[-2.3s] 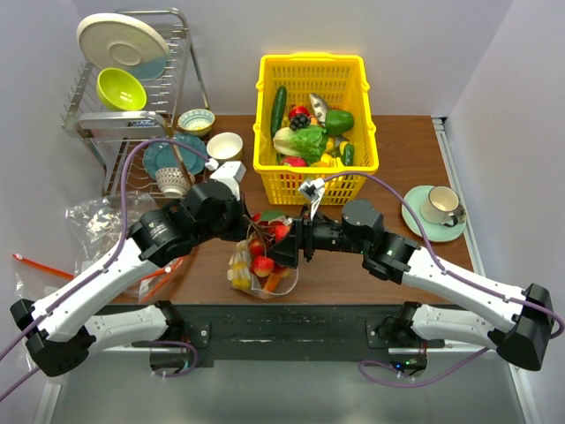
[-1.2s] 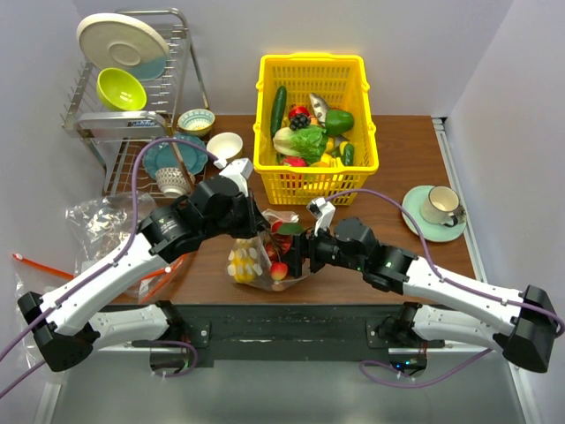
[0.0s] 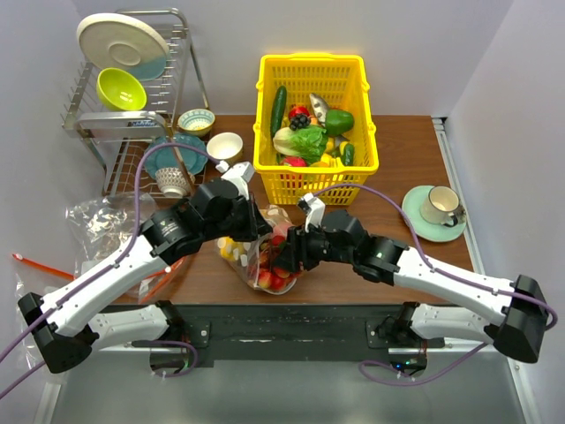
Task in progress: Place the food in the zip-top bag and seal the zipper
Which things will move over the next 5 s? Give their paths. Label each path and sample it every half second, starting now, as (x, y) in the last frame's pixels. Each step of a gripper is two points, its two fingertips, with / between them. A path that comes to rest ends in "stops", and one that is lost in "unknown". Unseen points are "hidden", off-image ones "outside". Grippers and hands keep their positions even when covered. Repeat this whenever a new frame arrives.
clear polka-dot zip-top bag: (262, 251) (265, 250) (274, 247) (282, 244) (275, 245) (280, 245) (285, 253) (277, 248) (281, 247) (291, 239) (296, 240)
red lychee bunch with leaf: (275, 263) (276, 261) (279, 255) (288, 251) (290, 250) (294, 250) (299, 252) (294, 247) (297, 243) (295, 235) (297, 238)
yellow toy fruit: (231, 248) (238, 246) (254, 242) (257, 247) (242, 252) (252, 257) (260, 274) (249, 260) (260, 268) (293, 274) (310, 276)
orange toy carrot: hidden hidden (276, 216) (279, 216) hidden hidden (301, 272) (289, 269) (298, 267) (311, 256) (319, 255)
robot's left gripper: (271, 229)/(271, 229) (275, 228)/(275, 228) (276, 226)/(276, 226) (280, 227)/(280, 227) (283, 232)/(283, 232) (284, 227)/(284, 227) (281, 223)/(281, 223) (278, 220)/(278, 220) (277, 220)/(277, 220) (272, 226)/(272, 226) (270, 228)/(270, 228)
robot's right gripper: (273, 262)/(284, 256) (271, 247)/(274, 246) (283, 237)/(283, 237) (292, 231)/(292, 231) (285, 231)/(285, 231) (286, 225)/(291, 226) (288, 230)/(305, 230) (318, 245)/(332, 243) (323, 261)/(325, 261) (316, 210)/(316, 210) (321, 229)/(321, 229)

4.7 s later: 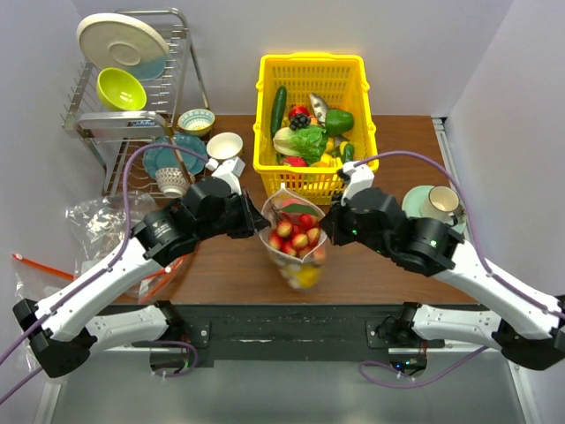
clear polka-dot zip-top bag: (295, 237) (292, 237) (282, 233) (283, 241) (284, 248) (284, 246) (290, 255) (291, 254) (287, 245) (291, 246) (294, 247)
red lychee bunch with leaf: (295, 232) (295, 236) (288, 236) (284, 243) (279, 243) (279, 241) (282, 247) (285, 250) (291, 250) (296, 251) (298, 250)
yellow toy fruit: (305, 276) (298, 273) (270, 268) (279, 277) (279, 285) (280, 284) (286, 287) stops
orange toy carrot: (316, 253) (313, 255) (298, 257) (296, 264) (294, 266) (293, 265) (301, 269) (304, 270) (304, 268) (308, 266) (310, 267)
pink toy peach: (292, 209) (292, 210) (287, 207) (293, 216) hidden hidden hidden hidden (291, 220) (293, 222) (295, 223)
robot's left gripper: (269, 223)/(269, 223) (270, 229)/(270, 229) (273, 245)/(273, 245) (281, 224)/(281, 224) (279, 228)/(279, 228) (278, 220)/(278, 220) (289, 241)/(289, 241) (285, 233)/(285, 233) (282, 237)/(282, 237) stops
robot's right gripper: (321, 221)/(321, 221) (317, 228)/(317, 228) (302, 221)/(302, 221) (295, 239)/(295, 239) (279, 242)/(279, 242) (286, 234)/(286, 234) (287, 246)/(287, 246) (293, 239)/(293, 239) (296, 240)/(297, 240) (309, 219)/(320, 217) (319, 225)/(324, 224)

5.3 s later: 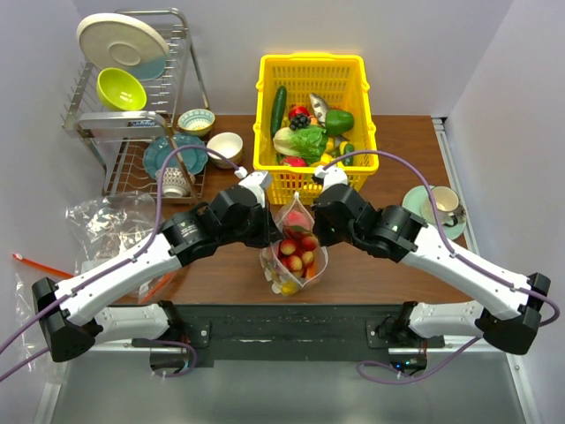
clear polka-dot zip-top bag: (294, 247) (292, 248) (288, 247) (290, 247) (290, 248) (290, 249) (291, 251) (292, 255) (293, 260) (290, 263) (286, 266)
red lychee bunch with leaf: (298, 250) (291, 254) (289, 254) (285, 253) (283, 253) (285, 254) (287, 255) (286, 257) (284, 259) (281, 263) (279, 269)
yellow toy fruit: (287, 284) (283, 279) (270, 275) (282, 284) (282, 284) (280, 285) (278, 286) (276, 287) (274, 288) hidden hidden
orange toy carrot: (310, 268) (303, 271) (296, 272) (297, 272) (297, 272) (297, 271) (298, 270) (296, 275) (293, 283) (287, 286) (282, 288)
pink toy peach: (296, 223) (309, 229) (307, 226) (303, 222) (303, 223) (308, 228) (313, 232) (316, 245) (319, 260) (317, 264) (316, 267)
robot's left gripper: (282, 236)/(282, 236) (290, 229)/(290, 229) (303, 232)/(305, 234) (294, 232)/(310, 242) (297, 237)/(314, 251) (307, 251)/(315, 258) (303, 256)/(303, 256) (287, 270)/(287, 270) (278, 273)/(278, 273) (271, 273)/(271, 273) (273, 254)/(282, 264)
robot's right gripper: (315, 229)/(315, 229) (307, 243)/(307, 243) (308, 235)/(308, 235) (306, 230)/(306, 230) (304, 230)/(304, 230) (304, 230)/(304, 230) (313, 220)/(327, 222) (330, 219)/(346, 215) (318, 247)/(331, 234) (317, 243)/(318, 243) (320, 247)/(320, 247)

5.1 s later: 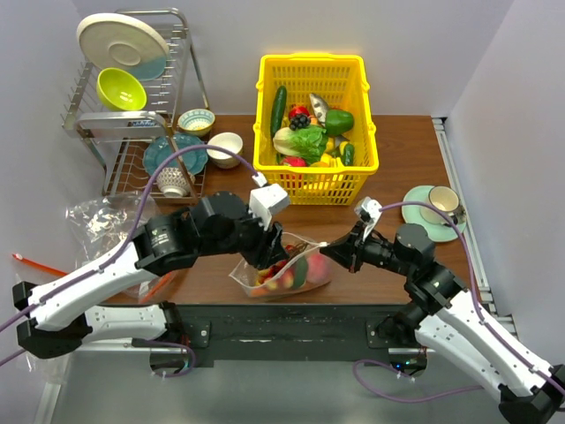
clear polka-dot zip-top bag: (285, 267) (289, 272) (293, 276) (294, 277) (294, 277) (295, 280) (302, 284) (303, 283) (310, 279) (282, 285) (284, 284)
red lychee bunch with leaf: (279, 269) (282, 274) (285, 276) (285, 276) (286, 276) (285, 279) (289, 284) (288, 283) (290, 281) (269, 284) (274, 284)
orange toy carrot: (281, 289) (288, 292) (292, 295) (294, 295) (295, 294) (301, 296) (325, 298) (327, 294) (336, 289) (305, 299) (306, 297)
pink toy peach: (316, 268) (322, 270) (326, 272) (327, 273) (329, 272) (328, 275) (333, 280) (332, 278) (333, 274) (314, 280) (317, 277)
robot's left gripper: (278, 243)/(288, 255) (306, 219)/(319, 245) (327, 227)/(333, 251) (329, 239)/(332, 254) (330, 250)/(330, 250) (328, 257)/(328, 257) (326, 255)/(326, 256) (326, 255)/(326, 256) (315, 255)/(315, 256) stops
robot's right gripper: (321, 248)/(321, 248) (324, 254)/(324, 254) (324, 255)/(324, 255) (324, 255)/(324, 255) (323, 257)/(327, 251) (328, 261)/(335, 245) (323, 268)/(324, 255) (323, 259)/(323, 259) (338, 243)/(338, 243) (320, 263)/(327, 240) (315, 267)/(316, 243)

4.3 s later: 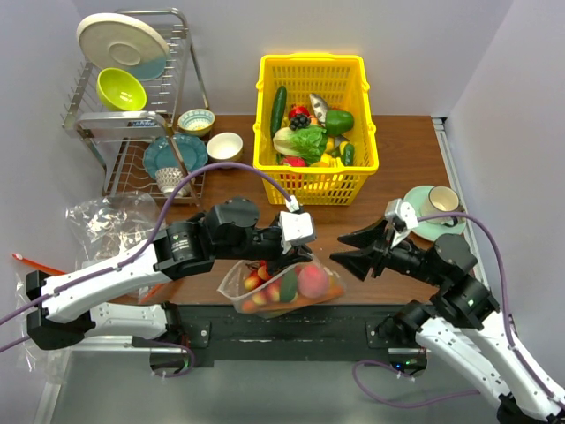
clear polka-dot zip-top bag: (282, 285) (283, 284) (286, 283) (301, 280) (304, 278) (300, 278) (289, 283) (287, 282) (282, 282) (289, 278) (302, 273)
red lychee bunch with leaf: (267, 284) (272, 284) (277, 284) (283, 281) (285, 282) (285, 287) (278, 291) (275, 286) (269, 284) (273, 278) (282, 273)
orange toy carrot: (305, 299) (306, 298) (309, 295) (328, 290) (329, 287) (323, 282) (309, 287) (313, 287) (310, 287) (313, 288) (327, 285)
pink toy peach: (313, 281) (316, 278) (319, 276) (327, 276) (325, 271) (319, 264) (313, 262) (316, 267) (313, 270) (317, 270) (326, 268)
robot's left gripper: (312, 255)/(312, 256) (313, 254)/(313, 255) (315, 254)/(315, 255) (315, 250)/(315, 251) (310, 248)/(310, 249) (303, 250)/(303, 251) (293, 259)/(293, 260) (298, 251)/(298, 252) (299, 252)/(300, 253) (302, 250)/(302, 250) (302, 245)/(302, 246)
robot's right gripper: (330, 253)/(336, 238) (318, 268)/(320, 244) (308, 267)/(308, 247) (305, 258)/(305, 258) (314, 251)/(314, 251) (324, 242)/(324, 242) (316, 241)/(326, 220) (308, 261)/(310, 234) (299, 260)/(298, 247) (301, 250)/(301, 250) (308, 242)/(308, 242)

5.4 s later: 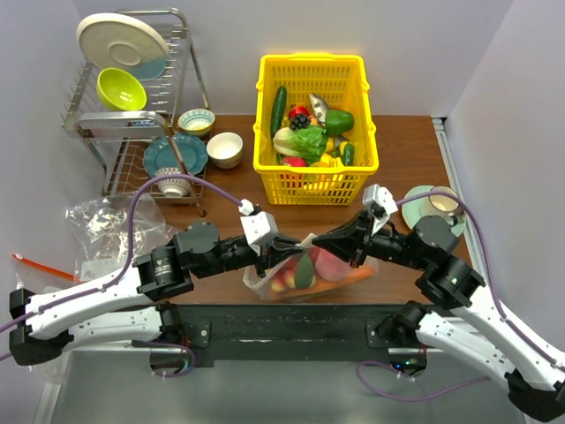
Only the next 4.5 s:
clear polka-dot zip-top bag: (309, 270) (297, 284) (289, 285) (283, 286) (284, 286) (288, 284) (295, 274) (307, 266) (328, 254) (329, 248)
red lychee bunch with leaf: (290, 272) (280, 288) (276, 290) (272, 290) (271, 288) (276, 285) (285, 277) (298, 266) (318, 253) (322, 246)
yellow toy fruit: hidden (316, 299) hidden hidden (286, 305) (286, 305) (284, 298) (286, 293) (307, 282) (308, 273)
orange toy carrot: (335, 282) (323, 285) (312, 290) (306, 293) (309, 292) (309, 296) (303, 291) (306, 285) (326, 273) (325, 265)
pink toy peach: (333, 264) (316, 270) (314, 270) (313, 271) (313, 275) (318, 279) (324, 269) (335, 261) (356, 247) (359, 242)
robot's left gripper: (301, 245)/(301, 246) (287, 261)/(287, 262) (293, 252)/(293, 253) (295, 258)/(295, 259) (295, 258)/(296, 259) (299, 257)/(299, 258) (299, 257)/(299, 258) (294, 254)/(295, 255) (286, 257)/(286, 258) (278, 248)/(279, 249)
robot's right gripper: (315, 236)/(315, 236) (321, 230)/(330, 208) (303, 253)/(305, 229) (299, 260)/(300, 242) (297, 255)/(297, 255) (306, 254)/(306, 254) (330, 240)/(330, 240) (351, 228)/(351, 228) (373, 215)/(373, 215) (381, 211)/(381, 211)

